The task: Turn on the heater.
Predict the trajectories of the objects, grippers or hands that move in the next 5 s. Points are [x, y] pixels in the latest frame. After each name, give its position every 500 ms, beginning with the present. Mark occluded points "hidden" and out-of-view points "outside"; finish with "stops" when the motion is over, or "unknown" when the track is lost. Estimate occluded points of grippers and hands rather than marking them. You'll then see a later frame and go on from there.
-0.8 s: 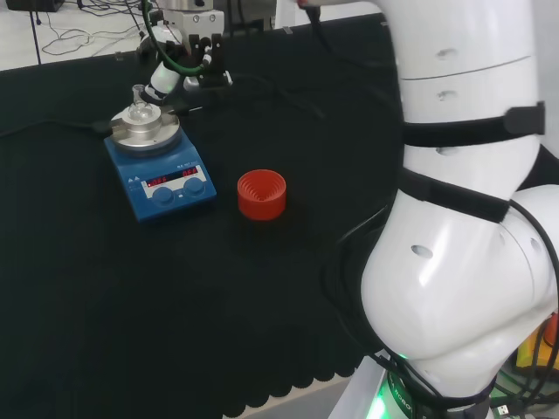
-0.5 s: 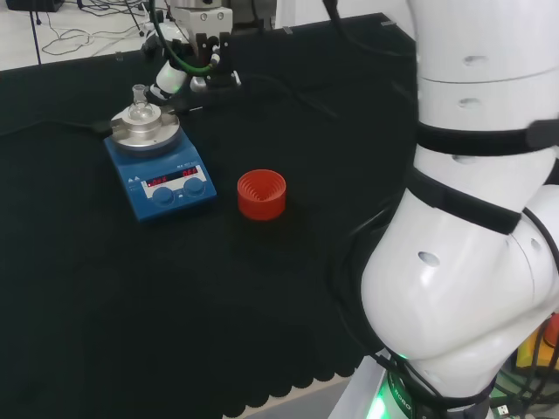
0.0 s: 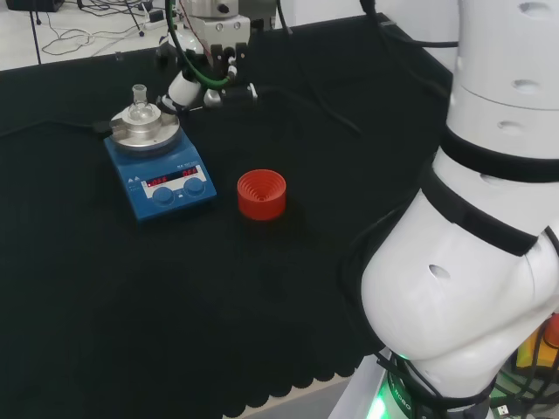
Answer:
robot's hand: [162, 84] [174, 114] [196, 156] [200, 168] [198, 169] [193, 178] [193, 181] [193, 183] [193, 184] [194, 186] [195, 178]

